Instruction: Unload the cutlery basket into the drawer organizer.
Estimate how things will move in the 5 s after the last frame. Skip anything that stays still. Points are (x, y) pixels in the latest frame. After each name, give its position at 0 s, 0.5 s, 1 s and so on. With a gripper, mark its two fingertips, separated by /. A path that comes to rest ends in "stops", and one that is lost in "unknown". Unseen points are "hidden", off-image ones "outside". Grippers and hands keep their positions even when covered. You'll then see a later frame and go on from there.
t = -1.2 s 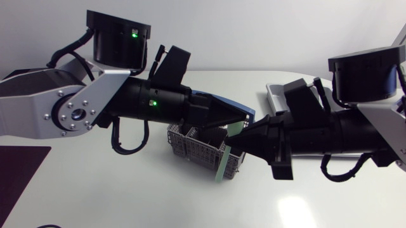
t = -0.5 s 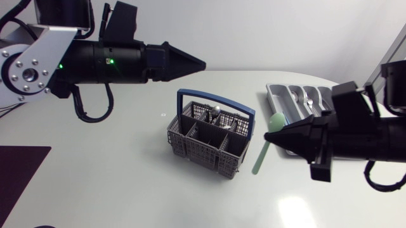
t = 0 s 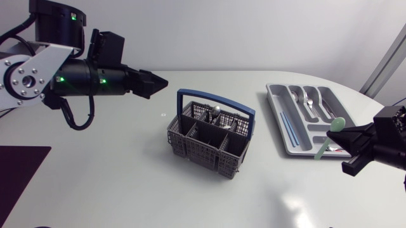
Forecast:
green plastic spoon: (330, 136) (348, 129) (351, 134) (342, 144) (337, 148) (336, 148) (336, 148) (336, 148) (336, 148) (336, 148) hidden
light gray plastic spoon: (225, 134) (225, 134) (225, 134) (225, 134) (225, 134) (225, 134) (224, 135) hidden hidden (214, 143) (214, 143)
small metal spoon: (214, 118) (214, 118) (214, 118) (214, 118) (214, 118) (214, 118) (213, 119) (217, 122) (222, 127) (224, 129) hidden
robot's left gripper: (156, 79)/(170, 83) (148, 92)/(161, 97) (147, 92)/(161, 97) (145, 100)/(159, 105) (139, 107)/(154, 114) (153, 133)/(165, 143) (172, 144)/(176, 148) (173, 137)/(175, 139) (172, 123)/(174, 125) (156, 116)/(164, 122) (150, 123)/(161, 133)
robot's right gripper: (325, 134)/(326, 134) (351, 124)/(351, 124) (347, 136)/(348, 135) (341, 139)/(360, 125) (334, 137)/(357, 122) (283, 126)/(299, 116) (256, 118)/(259, 118) (244, 133)/(245, 132) (233, 156)/(234, 155) (227, 143)/(238, 132) (209, 151)/(219, 135)

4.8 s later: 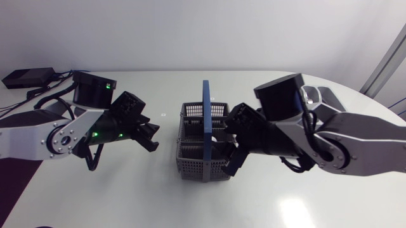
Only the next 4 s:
light gray plastic spoon: (214, 143) (214, 143) (213, 141) hidden hidden hidden (219, 120) (256, 105) (312, 119)
robot's left gripper: (150, 119)/(160, 128) (152, 129)/(162, 139) (152, 131)/(163, 141) (153, 131)/(164, 141) stops
robot's right gripper: (214, 147)/(225, 132) (209, 148)/(219, 133) (210, 143)/(219, 130) (210, 138)/(217, 128) (211, 134)/(217, 125) (210, 127)/(211, 126) (220, 116)/(220, 115) (262, 90)/(263, 90) (319, 105)/(320, 105)

